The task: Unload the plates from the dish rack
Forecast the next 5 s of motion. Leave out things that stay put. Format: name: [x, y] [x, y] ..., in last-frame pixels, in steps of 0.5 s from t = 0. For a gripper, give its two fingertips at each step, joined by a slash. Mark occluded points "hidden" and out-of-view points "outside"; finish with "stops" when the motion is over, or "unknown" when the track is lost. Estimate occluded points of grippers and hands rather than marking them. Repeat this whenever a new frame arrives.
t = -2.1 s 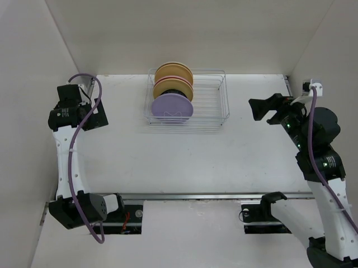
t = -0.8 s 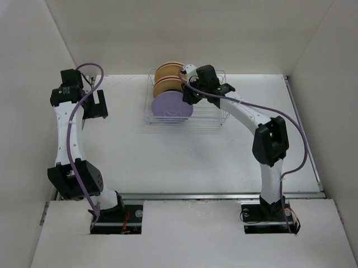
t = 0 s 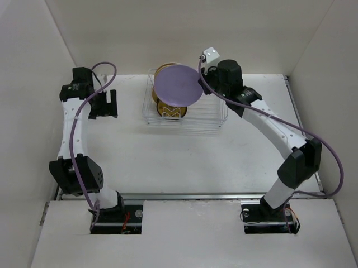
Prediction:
purple plate: [178, 85] [188, 151] [191, 158] stops
small yellow patterned plate: [172, 105] [172, 105] [172, 105] [172, 105] [173, 103] [175, 98] [168, 97] [145, 139] [144, 163] stops
small teal patterned plate: hidden [172, 103] [172, 103] [172, 103] [172, 103] [172, 103] [172, 103] [172, 103] [172, 102] [171, 100] [168, 92]
robot's left gripper: [97, 117]/[117, 116] [145, 98]/[155, 105] [157, 97]/[164, 103] [158, 98]/[162, 101] [160, 100]/[162, 101] [161, 94]/[163, 95] [153, 86]/[155, 87] [130, 142]/[132, 143] [131, 161]/[132, 161] [128, 159]/[135, 161] [133, 132]/[140, 134]
robot's right gripper: [199, 81]/[200, 81] [207, 154]/[207, 154] [210, 156]/[210, 156] [205, 152]/[216, 151] [201, 118]/[213, 116] [201, 115]/[213, 114] [201, 112]/[213, 111] [188, 95]/[196, 93] [176, 94]/[185, 91] [181, 94]/[182, 94] [183, 87]/[183, 87]

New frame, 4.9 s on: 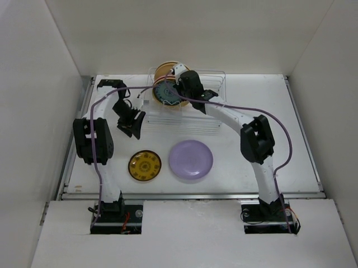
small teal patterned plate: [168, 93] [167, 84] [151, 136] [147, 164] stops
light orange plate: [171, 92] [171, 93] [172, 93] [172, 93] [172, 93] [173, 91] [172, 89] [171, 82] [174, 87] [192, 143] [193, 156]
robot's left gripper: [132, 137]/[139, 139] [127, 130]/[135, 131] [103, 122]/[113, 120] [105, 124]/[114, 122] [140, 88]/[147, 92] [154, 86]/[157, 88] [152, 86]/[154, 87] [148, 76]/[149, 77] [149, 74]/[150, 75] [176, 141]/[177, 143] [181, 142]/[182, 143]
robot's right gripper: [182, 90]/[182, 90] [183, 82]/[183, 82] [158, 140]/[158, 140] [151, 154]/[158, 146] [194, 87]/[208, 84] [213, 97]/[229, 96] [213, 96]/[228, 96] [212, 97]/[227, 96] [214, 96]/[229, 95] [230, 89]/[246, 93] [234, 98]/[250, 102]

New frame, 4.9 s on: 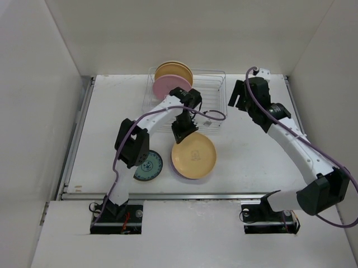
light orange plate: [194, 155] [193, 160] [193, 162] [193, 162] [193, 162] [193, 162] [193, 162] [193, 162] hidden hidden hidden
pink plate: [172, 89] [172, 89] [172, 89] [172, 89] [171, 84] [171, 78] [178, 81] [189, 138] [193, 160] stops
robot's left gripper: [178, 142]/[179, 143] [180, 140]/[184, 148] [161, 117]/[168, 123] [135, 103]/[147, 105] [141, 109]/[142, 109] [145, 115]/[146, 115] [148, 118]/[150, 118] [148, 119]/[150, 118] [148, 119]/[150, 118] [145, 116]/[148, 116] [142, 86]/[151, 90]
robot's right gripper: [233, 98]/[249, 102] [234, 98]/[250, 102] [216, 86]/[232, 86] [179, 86]/[191, 81] [188, 82]/[188, 82] [190, 77]/[190, 77] [191, 77]/[192, 77] [205, 144]/[206, 144] [206, 154]/[219, 151] [207, 139]/[221, 136] [223, 83]/[238, 85]

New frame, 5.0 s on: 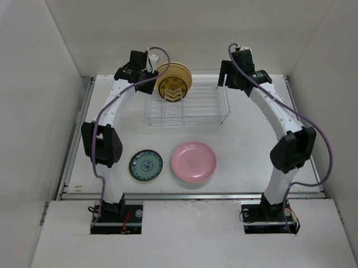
small yellow patterned plate: [173, 89] [173, 89] [174, 88] [176, 86] [177, 76] [163, 100] [148, 151] [146, 164] stops
robot's left gripper: [140, 87]/[150, 90] [158, 81]/[168, 87] [162, 82]/[164, 83] [163, 81]/[165, 82] [164, 74]/[165, 74] [151, 90]/[152, 90] [135, 145]/[136, 146] [133, 155]/[136, 158] [129, 143]/[133, 146] [128, 111]/[135, 113] [142, 106]/[149, 108]
robot's right gripper: [222, 82]/[237, 84] [223, 91]/[234, 93] [222, 96]/[228, 96] [223, 97]/[223, 97] [224, 98]/[224, 98] [220, 98]/[230, 99] [219, 90]/[231, 91] [217, 89]/[230, 90] [205, 92]/[216, 91] [184, 72]/[193, 70] [184, 71]/[186, 70]

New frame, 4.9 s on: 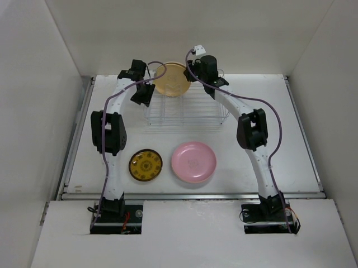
light orange plate: [172, 80] [170, 79] [172, 73] [176, 72] [190, 124] [196, 160] stops
cream plate: [173, 77] [172, 76] [173, 77] [173, 77] [173, 77] [173, 77] [173, 77] [171, 75] [170, 67] [174, 56] [178, 96]
robot's left gripper: [141, 104]/[148, 106] [147, 107]/[149, 107] [147, 108]/[149, 108] [147, 108]/[149, 108] [147, 108]/[149, 108] [147, 108]/[149, 108] [147, 108]/[149, 108] [147, 108]/[149, 108] [147, 108]/[148, 108] [148, 110]/[150, 110] [146, 113]/[152, 111]
robot's right gripper: [184, 72]/[187, 71] [185, 72]/[186, 71] [189, 71]/[190, 70] [195, 62]/[195, 62] [206, 106]/[206, 106] [207, 146]/[215, 142] [189, 87]/[203, 80] [180, 76]/[189, 73] [186, 74]/[187, 74] [190, 60]/[191, 60] [195, 77]/[196, 77]

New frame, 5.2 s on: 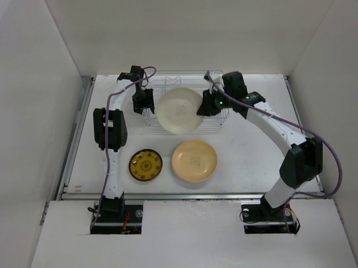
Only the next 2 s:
cream plate: [180, 111] [195, 151] [195, 160] stops
robot's left gripper: [145, 115]/[154, 113] [140, 108]/[149, 107] [134, 105]/[144, 104] [70, 109]/[95, 101] [61, 120]/[87, 111]
robot's right gripper: [198, 113]/[198, 113] [211, 153]/[215, 153] [217, 151]/[228, 150] [299, 107]/[320, 123] [311, 109]/[332, 128]

